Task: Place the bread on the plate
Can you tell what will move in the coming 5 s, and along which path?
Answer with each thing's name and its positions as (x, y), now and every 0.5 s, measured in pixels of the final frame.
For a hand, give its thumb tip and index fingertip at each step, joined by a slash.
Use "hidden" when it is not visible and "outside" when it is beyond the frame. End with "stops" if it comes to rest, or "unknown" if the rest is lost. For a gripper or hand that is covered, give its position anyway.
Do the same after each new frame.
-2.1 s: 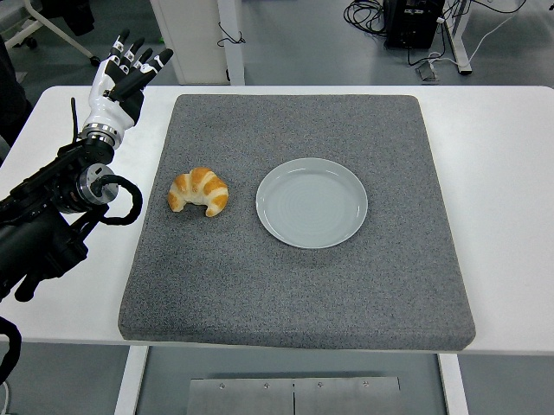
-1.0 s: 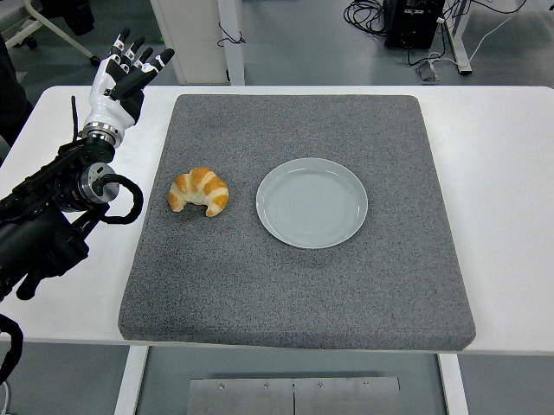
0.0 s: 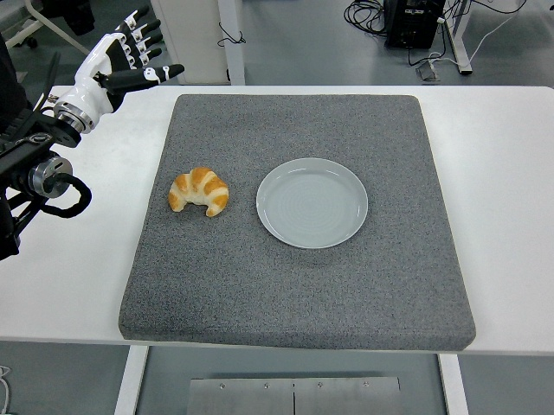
golden croissant: (199, 190) (199, 190) (199, 190) (199, 190) (199, 190) (199, 190) (199, 190) (201, 189) (200, 179) (202, 144) (219, 100)
black and white robot hand: (183, 68)/(146, 9) (203, 128)/(192, 53) (213, 164)/(219, 89) (206, 182)/(222, 106) (190, 199)/(213, 128) (202, 207)/(226, 143) (201, 210)/(226, 150) (204, 208)/(228, 164) (207, 197)/(228, 167) (211, 162)/(229, 134) (229, 120)/(248, 89)

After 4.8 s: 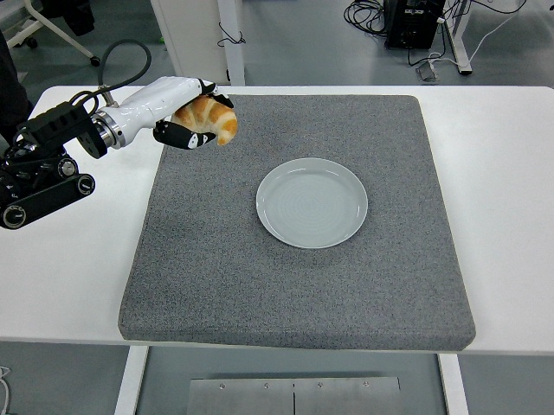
golden croissant: (205, 118) (238, 77) (311, 98) (312, 131) (317, 157) (315, 183) (316, 197) (313, 199) (313, 196) stops
black and white robot hand: (215, 136)/(233, 106) (248, 98)/(269, 66) (317, 116)/(344, 87) (317, 148)/(343, 122) (323, 173)/(349, 148) (320, 198)/(344, 174) (321, 212)/(345, 189) (318, 214)/(341, 192) (315, 214)/(348, 176) (314, 213)/(352, 153) (313, 157)/(329, 75)

